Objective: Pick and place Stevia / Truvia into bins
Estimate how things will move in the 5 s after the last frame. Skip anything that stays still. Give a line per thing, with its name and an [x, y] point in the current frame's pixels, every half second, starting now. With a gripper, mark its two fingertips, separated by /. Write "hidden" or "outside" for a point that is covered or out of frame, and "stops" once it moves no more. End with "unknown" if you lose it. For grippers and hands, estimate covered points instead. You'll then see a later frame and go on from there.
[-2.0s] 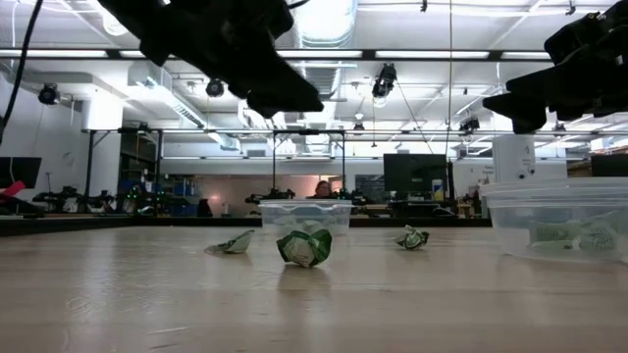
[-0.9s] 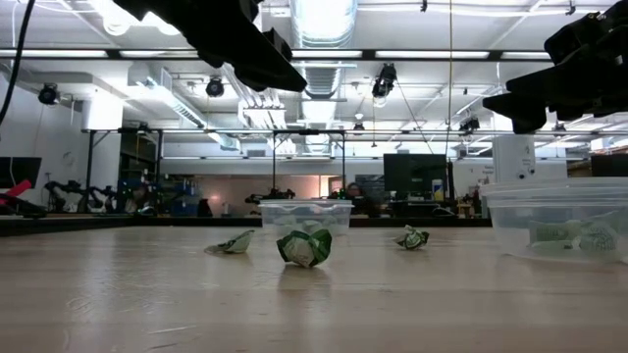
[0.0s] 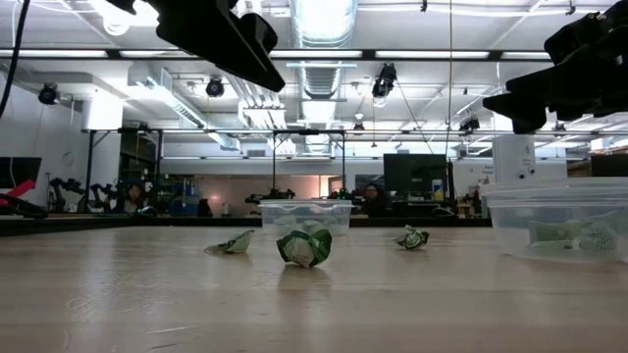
robot's left gripper: [281, 81]/[267, 73] [275, 79]/[265, 64] [276, 95]/[277, 78] [303, 117]/[312, 107] [303, 122]/[312, 114] [314, 116]/[325, 107] [345, 107]/[354, 95] [327, 96]/[339, 85] [282, 123]/[295, 115] [265, 144]/[280, 142] [231, 166]/[246, 166]

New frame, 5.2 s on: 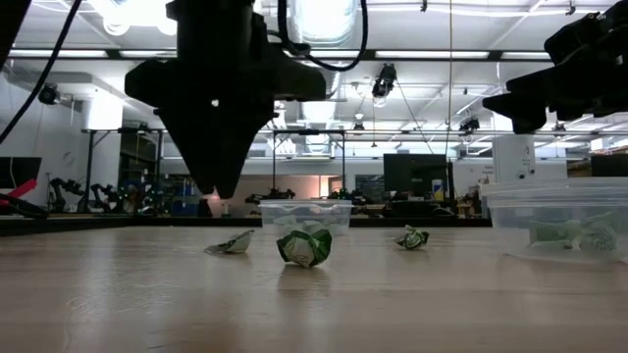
flattened green and white sweetener packet: [231, 243] [231, 243] [231, 243] [231, 243] [231, 243] [231, 243] [231, 243] [230, 244] [236, 245] [254, 244] [272, 242]
robot's left gripper: [212, 186]/[226, 189] [225, 188]/[237, 190] [228, 188]/[239, 190] [224, 187]/[239, 191] [226, 190]/[241, 196] [205, 215]/[219, 223] [211, 216]/[226, 223] [222, 217]/[239, 223] [223, 242]/[240, 249] [221, 245]/[237, 252] [259, 242]/[259, 242]

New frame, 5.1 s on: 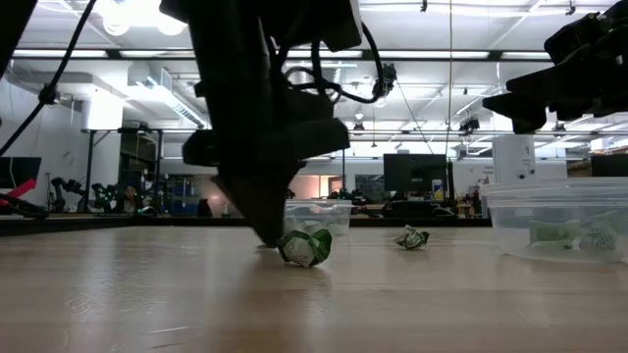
flattened green and white sweetener packet: [276, 242] hidden hidden hidden hidden hidden hidden hidden [306, 226] stops
robot's left gripper: [271, 239]/[271, 239] [332, 214]/[332, 214] [358, 181]/[358, 181] [309, 156]/[309, 156] [314, 153]/[314, 153] [310, 159]/[310, 159] [310, 159]/[310, 159] [306, 160]/[312, 157] [314, 158]/[328, 149] [348, 133]/[355, 120] [350, 129]/[353, 120]

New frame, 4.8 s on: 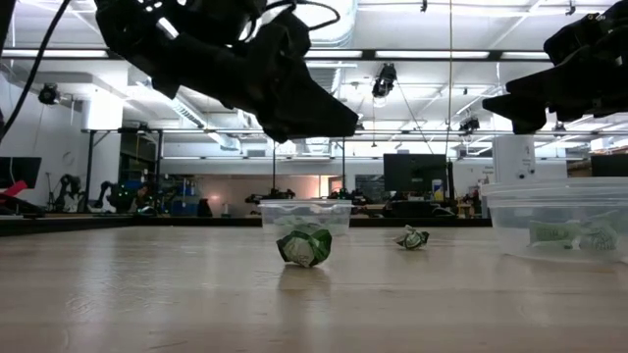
crumpled green and white sweetener packet: [412, 238] [412, 238] [412, 238] [412, 238] [412, 238] [413, 238] [414, 237] [427, 236] [454, 231] [454, 203] [473, 156]
robot's left gripper: [350, 129]/[353, 121] [368, 142]/[371, 135] [401, 189]/[407, 188] [407, 211]/[415, 212] [403, 224]/[411, 227] [403, 225]/[411, 227] [404, 223]/[412, 225] [428, 252]/[434, 255] [440, 244]/[440, 244] [443, 213]/[443, 213] [460, 158]/[460, 158]

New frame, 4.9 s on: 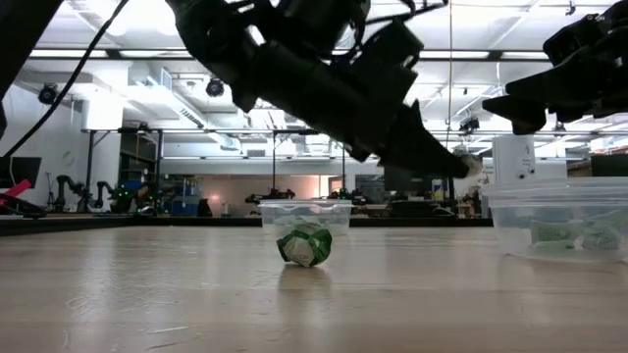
crumpled green and white sweetener packet: [467, 164] [494, 127] [512, 124] [522, 144] [544, 223] [548, 242] stops
balled dark green sweetener packet: [304, 248] [304, 248] [304, 248] [304, 248] [304, 248] [304, 248] [304, 248] [304, 248] [307, 248] [323, 245] [349, 215]
robot's left gripper: [453, 170]/[453, 170] [486, 126]/[486, 126] [517, 125]/[517, 125] [507, 129]/[511, 128] [495, 140]/[514, 136] [432, 137]/[443, 129] [363, 123]/[363, 100] [329, 160]/[323, 148] [317, 222]/[310, 223] [310, 249]/[309, 250] [339, 218]/[339, 218]

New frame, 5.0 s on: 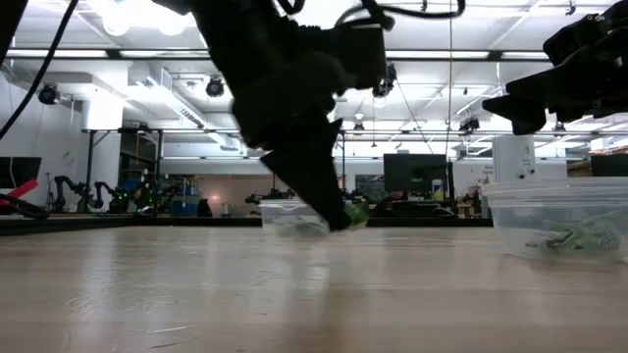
balled dark green sweetener packet: [349, 215] [372, 183] hidden hidden [320, 221] stops
robot's left gripper: [339, 218]/[339, 218] [366, 185]/[367, 185] [312, 157]/[312, 157] [305, 155]/[309, 155] [304, 155]/[310, 155] [298, 155]/[317, 154] [299, 157]/[319, 154] [336, 138]/[343, 129] [238, 64]/[236, 48] [208, 46]/[202, 28] [175, 3]/outside

